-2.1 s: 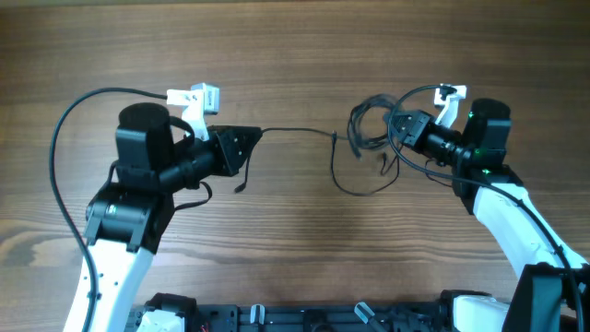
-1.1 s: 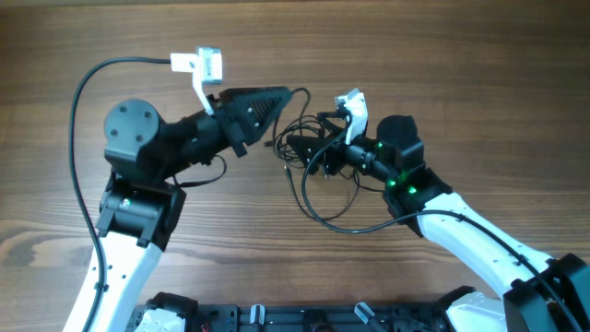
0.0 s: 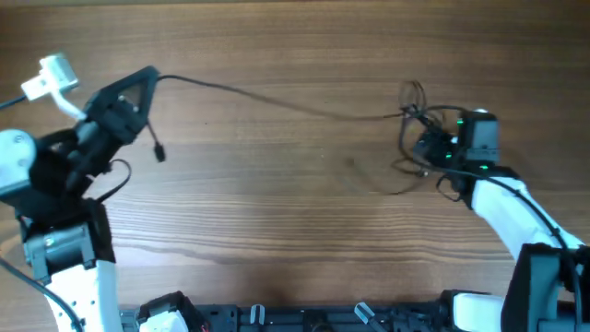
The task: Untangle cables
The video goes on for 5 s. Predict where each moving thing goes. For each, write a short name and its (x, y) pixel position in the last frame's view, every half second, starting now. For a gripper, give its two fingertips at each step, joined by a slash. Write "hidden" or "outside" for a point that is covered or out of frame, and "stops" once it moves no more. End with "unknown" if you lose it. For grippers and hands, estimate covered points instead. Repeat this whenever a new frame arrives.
black cable with large USB plug: (277, 111) (235, 148) (263, 162) stops
long black cable with coiled end: (409, 129) (355, 134) (355, 134) (355, 134) (355, 134) (355, 134) (355, 134) (353, 134) (347, 134) (343, 135) (342, 138)
thin black cable: (398, 159) (369, 134) (368, 134) (365, 134) (363, 134) (363, 134) (363, 134) (361, 134) (355, 135) (351, 137) (353, 142)
robot's left gripper: (154, 71)/(154, 70) (131, 102)/(131, 101) (236, 141)/(256, 108) (281, 157)/(303, 135) (296, 168)/(317, 150) (296, 171)/(319, 162) (291, 159)/(308, 154) (297, 164)/(313, 159) (305, 165)/(306, 165) (312, 161)/(312, 161) (287, 156)/(287, 156)
robot's right gripper: (423, 135)/(458, 158) (429, 134)/(460, 159) (391, 132)/(413, 150) (345, 134)/(360, 153) (341, 138)/(348, 152) (339, 139)/(343, 148) (339, 139)/(343, 148) (338, 139)/(342, 148) (327, 138)/(335, 150) (326, 147)/(330, 153) (371, 132)/(372, 132)

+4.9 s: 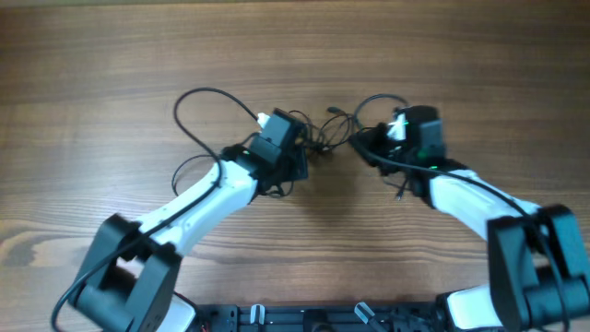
black cable with large USB plug: (262, 162) (264, 160) (266, 159) (269, 159) (246, 156) (197, 138) (171, 121) (110, 101) (51, 109) (63, 124) (65, 138)
long black cable with coiled end: (343, 136) (336, 143) (335, 147) (339, 152) (352, 145) (340, 125) (322, 129) (315, 134) stops
thin black cable: (352, 140) (354, 151) (356, 158) (359, 166) (398, 143) (402, 129) (370, 141) (355, 150) (348, 155) stops
robot's left gripper: (295, 165)/(296, 165) (310, 140)/(310, 140) (325, 151)/(325, 151) (328, 154)/(328, 154) (277, 131)/(277, 131) (146, 112)/(146, 111) (136, 90)/(136, 90) (27, 18)/(27, 18) outside (30, 111)/(37, 105) outside/(22, 32)
robot's right gripper: (350, 138)/(350, 139) (349, 139)/(361, 143) (341, 151)/(353, 134) (343, 139)/(343, 139) (484, 109)/(484, 109) (501, 121)/(501, 122) (417, 118)/(418, 118) (411, 138)/(412, 139) (392, 147)/(393, 147) (383, 147)/(383, 147) (382, 147)/(384, 148)

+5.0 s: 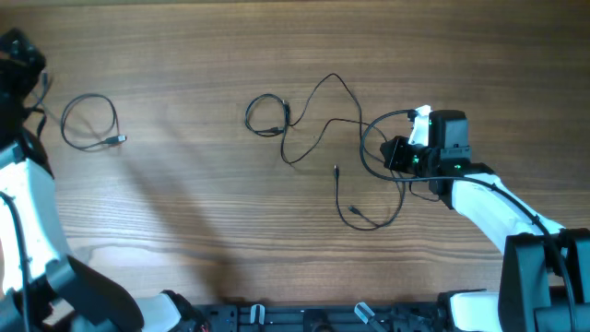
long black cable with coiled end: (315, 136) (315, 136) (315, 136) (315, 136) (313, 138) (303, 143) (292, 144) (253, 132) (224, 101) (185, 61) (129, 31)
thin black cable: (345, 157) (345, 157) (345, 159) (345, 159) (345, 160) (340, 158) (339, 156) (352, 147) (354, 139) (345, 132) (333, 127)
robot's left gripper: outside/(22, 32) (145, 102)/(175, 73) (259, 129)/(293, 108) (296, 138)/(339, 146) (309, 153)/(309, 153) (307, 108)/(307, 108) (280, 89)/(281, 89) (237, 71)/(237, 71) (138, 12)/(138, 12) outside outside
robot's right gripper: (382, 147)/(384, 148) (377, 148)/(389, 152) (392, 124)/(425, 137) (410, 149)/(445, 171) (411, 143)/(446, 164) (389, 134)/(419, 150) (313, 130)/(329, 135) (360, 130)/(360, 131) (413, 170)/(414, 170) (386, 174)/(391, 176) (389, 172)/(393, 174)

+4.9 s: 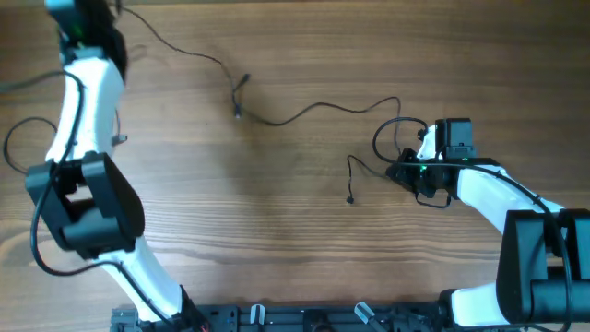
long black cable with coiled end: (134, 32) (111, 28) (88, 23) (96, 35) (101, 40) stops
thin black cable: (334, 127) (329, 128) (324, 129) (324, 129) (325, 129) (323, 125) (307, 110) (291, 95) (290, 92) (293, 92) (289, 102)
robot's left gripper: outside outside outside (119, 5)/outside (199, 50)/(219, 17) (218, 74)/(253, 49) (258, 76)/(296, 59) (216, 72)/(252, 49) (236, 81)/(276, 67) (266, 91)/(301, 107) (275, 114)/(275, 114)
robot's right gripper: (389, 172)/(392, 174) (390, 171)/(393, 174) (390, 171)/(393, 173) (391, 170)/(394, 172) (392, 168)/(396, 171) (386, 142)/(387, 142) (354, 91)/(354, 91) (303, 78)/(305, 78) (344, 72)/(377, 87) (386, 105)/(423, 121) (386, 105)/(423, 120)

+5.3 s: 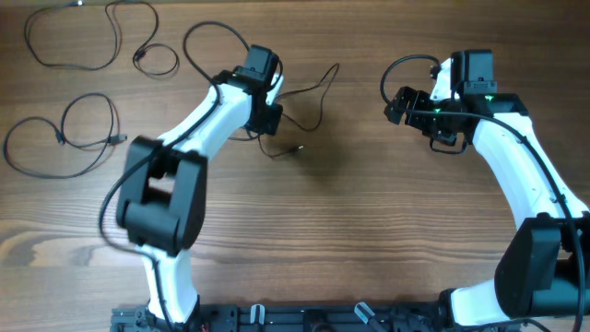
thin black cable: (284, 113) (229, 130) (174, 148) (167, 156) (177, 157) stops
robot's left gripper: (263, 123)/(263, 123) (172, 129)/(172, 129) (67, 171)/(67, 171) (106, 135)/(106, 135) (146, 166)/(146, 166) (158, 218)/(153, 213) (139, 131)/(147, 89) (119, 86)/(156, 73) (129, 98)/(159, 91) (131, 96)/(131, 96) (129, 113)/(129, 113)

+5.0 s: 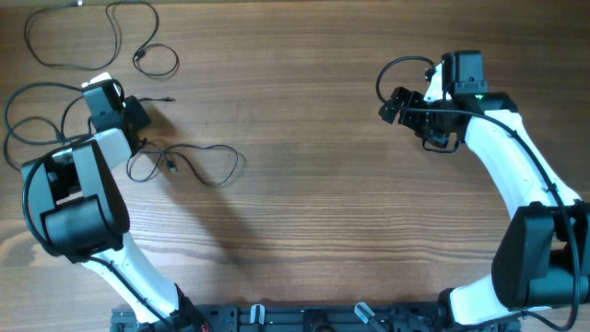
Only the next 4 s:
thin black cable: (177, 152) (181, 159) (183, 162) stops
robot's left gripper: (129, 113)/(129, 113) (165, 111)/(165, 111) (216, 75)/(227, 73) (191, 67)/(241, 78) (162, 192)/(217, 203) (153, 226)/(209, 237) (131, 274)/(196, 288) (126, 271)/(193, 284) (147, 191)/(202, 198)
robot's right gripper: (380, 111)/(415, 129) (365, 114)/(401, 129) (371, 112)/(409, 126) stops

